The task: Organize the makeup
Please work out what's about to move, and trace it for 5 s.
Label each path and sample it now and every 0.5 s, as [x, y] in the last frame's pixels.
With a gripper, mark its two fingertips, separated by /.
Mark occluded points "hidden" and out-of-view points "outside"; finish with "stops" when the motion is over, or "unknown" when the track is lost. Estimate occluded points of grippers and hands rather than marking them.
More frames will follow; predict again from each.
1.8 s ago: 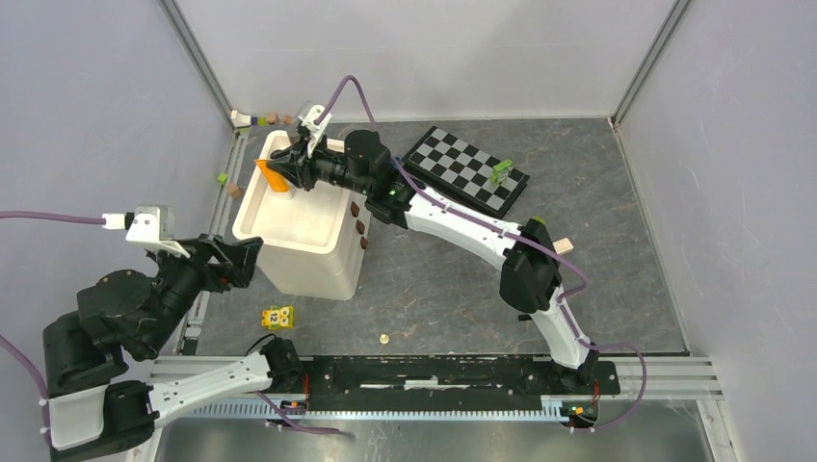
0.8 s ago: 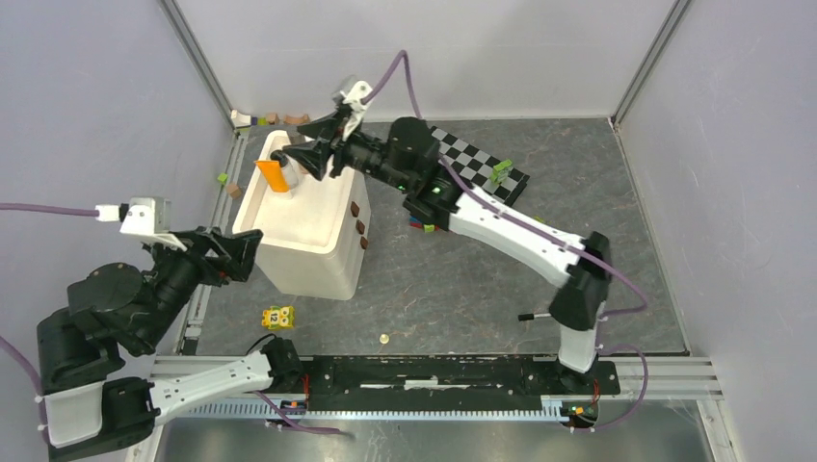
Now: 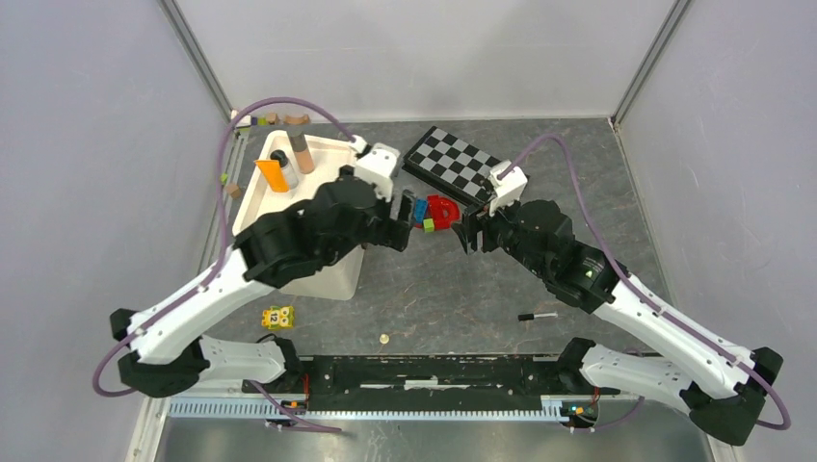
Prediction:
slim clear makeup tube with black cap: [537, 315] [537, 315] [537, 315] [537, 315] [537, 315] [537, 315] [527, 302] [514, 284] [499, 267] [484, 264] [484, 264]
robot's left gripper: [376, 203]/[413, 219] [377, 180]/[412, 189] [368, 193]/[402, 205] [372, 198]/[405, 213] [377, 200]/[409, 217] [376, 199]/[408, 216] [371, 196]/[404, 213] [365, 195]/[399, 210] [319, 200]/[357, 214] [281, 223]/[321, 230] [269, 242]/[306, 242]
robot's right gripper: [453, 221]/[479, 206] [484, 241]/[514, 232] [513, 258]/[548, 258] [530, 256]/[565, 269] [541, 273]/[567, 301] [534, 293]/[557, 321] [535, 304]/[551, 320] [533, 295]/[536, 298] [495, 261]/[498, 261] [477, 260]/[493, 257] [434, 234]/[448, 233]

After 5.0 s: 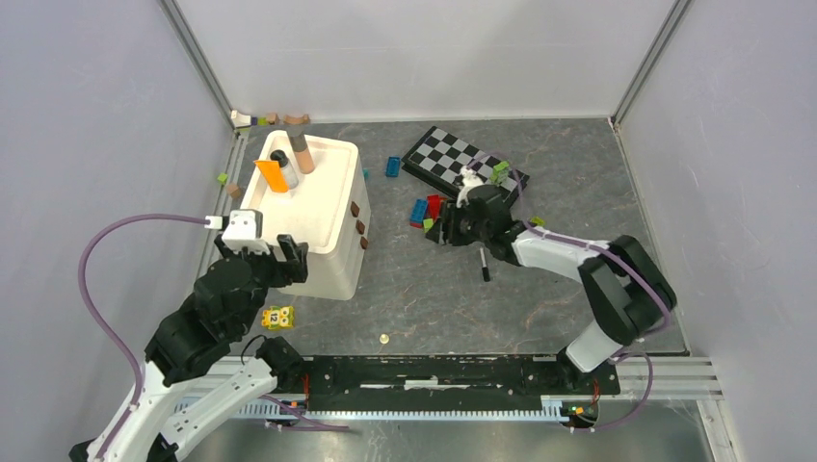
robot's right gripper: [427, 235]/[440, 234] [378, 237]/[388, 242] [370, 237]/[378, 246] [363, 238]/[368, 246] [363, 239]/[365, 241] [363, 236]/[369, 246] [364, 237]/[367, 243] [367, 237]/[372, 245] [369, 237]/[375, 246] [365, 236]/[369, 243] [365, 241]/[367, 244]

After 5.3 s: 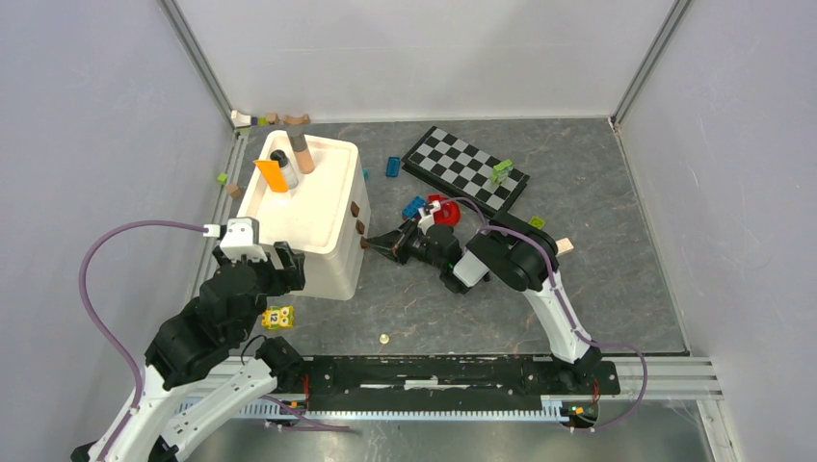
slim clear makeup tube with black cap: [484, 264] hidden hidden [484, 264] [484, 264] [484, 263] [462, 236] [428, 218] [397, 223] [386, 229] [387, 232]
cream organizer drawer with brown handle: [338, 244] [357, 244] [371, 245] [378, 245] stops
robot's right gripper: [367, 242]/[367, 243] [390, 241]/[390, 241] [414, 242]/[415, 243] [436, 226]/[449, 228] [471, 245]/[488, 242] [479, 253]/[484, 251] [465, 226]/[468, 226] [402, 193]/[405, 194] [381, 205]/[384, 205] [384, 213]/[387, 213] [384, 216]/[395, 217]

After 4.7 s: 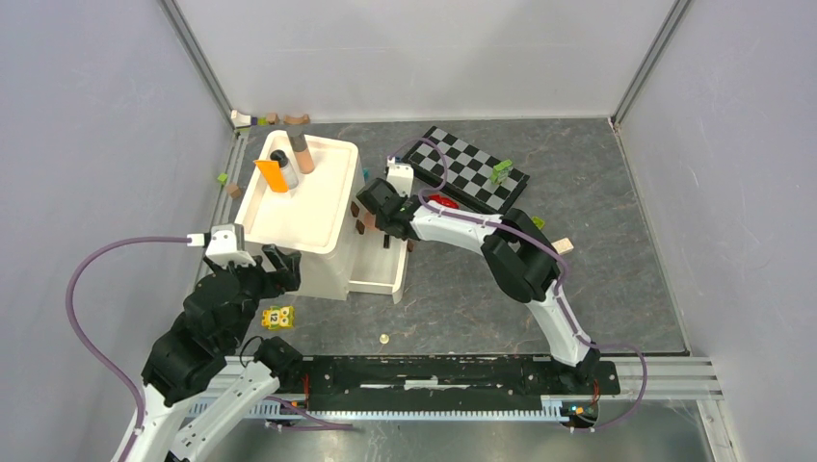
slim clear makeup tube with black cap: [388, 232] [386, 232] [385, 232] [384, 232] [384, 232] [384, 232] [378, 232] [371, 232] hidden hidden hidden
cream organizer drawer with brown handle: [379, 245] [382, 245] [382, 245] [382, 245] [382, 245] [382, 245] [369, 245] [350, 244] [338, 244] stops
robot's left gripper: [262, 256]/[298, 251] [262, 256]/[298, 252] [262, 256]/[299, 252] [267, 235]/[304, 233] [322, 211]/[357, 216] [333, 211]/[367, 216] [339, 209]/[372, 215] [341, 207]/[373, 213] [341, 206]/[374, 213] [336, 195]/[371, 202] [306, 203]/[346, 211]
robot's right gripper: [388, 217]/[392, 217] [384, 216]/[395, 217] [397, 197]/[408, 198] [453, 235]/[463, 236] [449, 239]/[459, 239] [431, 247]/[440, 247] [399, 246]/[408, 246] [377, 239]/[385, 240] [364, 238]/[373, 239] [397, 220]/[409, 219] [464, 248]/[496, 234]

